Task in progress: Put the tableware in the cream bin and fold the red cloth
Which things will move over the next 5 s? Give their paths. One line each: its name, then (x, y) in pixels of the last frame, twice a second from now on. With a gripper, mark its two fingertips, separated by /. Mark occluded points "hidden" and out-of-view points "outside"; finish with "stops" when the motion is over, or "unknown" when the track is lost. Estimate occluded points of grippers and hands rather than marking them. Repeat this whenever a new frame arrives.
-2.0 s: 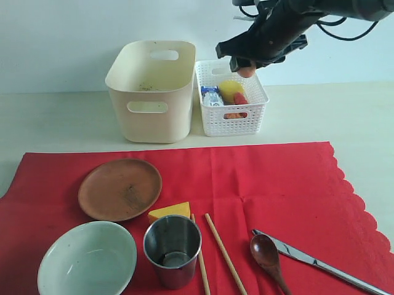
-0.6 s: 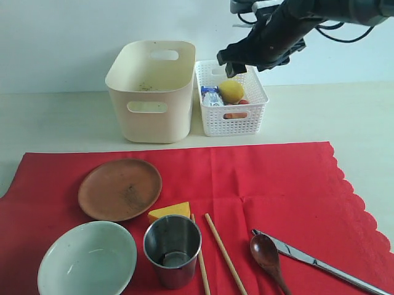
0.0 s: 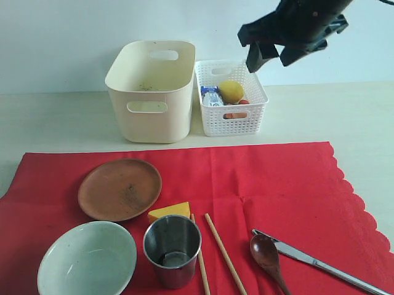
yellow cheese wedge: (171, 213) (171, 213) (171, 213) (171, 213) (171, 213) (175, 211) (183, 209) (201, 152) (219, 96) (234, 75) (236, 93)
steel cup: (172, 251) (172, 251) (172, 251) (172, 251) (173, 253) (174, 255) stops
robot's right gripper: (249, 70)/(283, 65) (256, 128)/(290, 125) (208, 163)/(239, 151) (157, 171)/(183, 150) (154, 213)/(171, 184) (165, 228)/(179, 198) (167, 221)/(177, 202) (159, 176)/(170, 157) (176, 88)/(192, 75) (221, 61)/(237, 54) (224, 93)/(239, 87)

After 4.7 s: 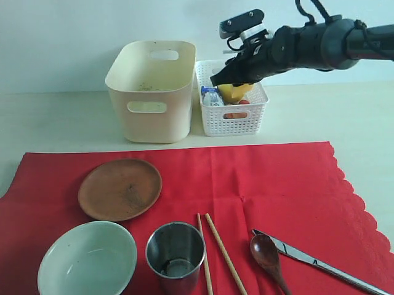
yellow cheese wedge: (239, 91) (234, 96) (232, 97) (232, 97) (232, 97) (232, 97) hidden (232, 97) stops
steel cup: (175, 258) (175, 258) (175, 258) (175, 258) (175, 258) (175, 258) (175, 258) (175, 258) (174, 238) (173, 214) (149, 140)
robot's right gripper: (225, 76)/(240, 70) (221, 87)/(243, 78) (223, 48)/(253, 42) (218, 53)/(249, 51) (234, 103)/(266, 100) (228, 126)/(260, 122) (192, 202)/(218, 175) (182, 227)/(210, 196) (177, 247)/(207, 225) (190, 239)/(193, 238) (159, 128)/(162, 127)

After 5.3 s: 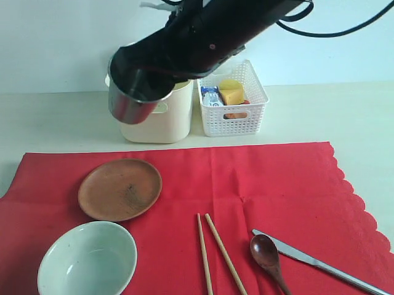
steel cup: (138, 90) (153, 47) (151, 52) (156, 69) (156, 78) (155, 87) (155, 96) (153, 97) (149, 98) (145, 100) (143, 100)
robot's right gripper: (151, 80)/(154, 80) (167, 41)/(170, 41) (162, 52)/(164, 51) (167, 68)/(169, 67) (157, 57)/(186, 51) (213, 53)/(220, 51) (266, 93)/(266, 93) (304, 114)/(304, 114) (303, 127)/(303, 127) (195, 199)/(206, 192) (136, 231)/(161, 209)

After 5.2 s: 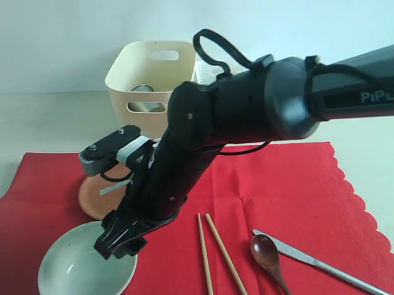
pale green bowl: (87, 261) (87, 261) (101, 269) (92, 239) (118, 162) (154, 81) (159, 54) (160, 59) (162, 77) (163, 90) (163, 90)
robot's right gripper: (114, 252)/(147, 220) (120, 267)/(154, 236) (132, 253)/(136, 249) (125, 218)/(128, 216) (143, 134)/(146, 133) (185, 62)/(188, 61) (185, 30)/(187, 29) (180, 59)/(182, 58) (171, 66)/(191, 56) (171, 37)/(196, 29) (146, 89)/(168, 90)

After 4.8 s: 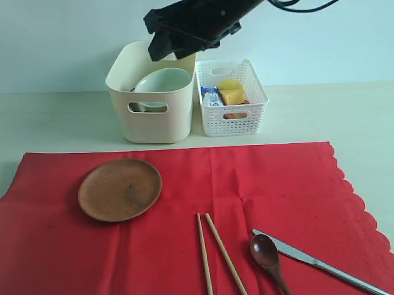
pale green bowl: (163, 90) (163, 91) (162, 92) (162, 93) (162, 93) (162, 93) (162, 93) (162, 93) (162, 93) (159, 97) (155, 103)
brown wooden plate: (120, 190) (120, 190) (120, 190) (120, 190) (116, 191) (111, 195) (119, 173) (136, 101) (152, 42) (155, 64) (158, 87)
robot's right gripper: (149, 58)/(174, 57) (152, 127)/(173, 126) (166, 167)/(185, 164) (160, 180)/(179, 178) (146, 188)/(164, 190) (143, 187)/(148, 187) (143, 160)/(147, 160) (162, 84)/(166, 84) (186, 25)/(189, 26) (180, 39)/(189, 42) (177, 38)/(197, 47)

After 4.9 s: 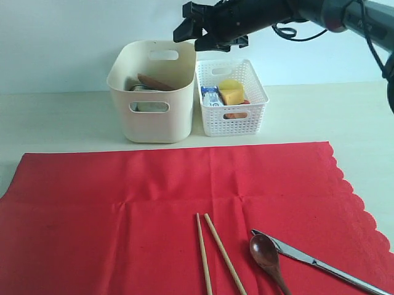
robot's right gripper: (175, 37)/(196, 47) (204, 53)/(223, 57) (245, 146)/(263, 145) (204, 231)/(224, 214) (198, 263)/(231, 239) (200, 288)/(235, 261) (185, 288)/(228, 257) (194, 281)/(235, 254) (200, 282)/(237, 258) (198, 284)/(233, 263) (208, 285)/(233, 268)

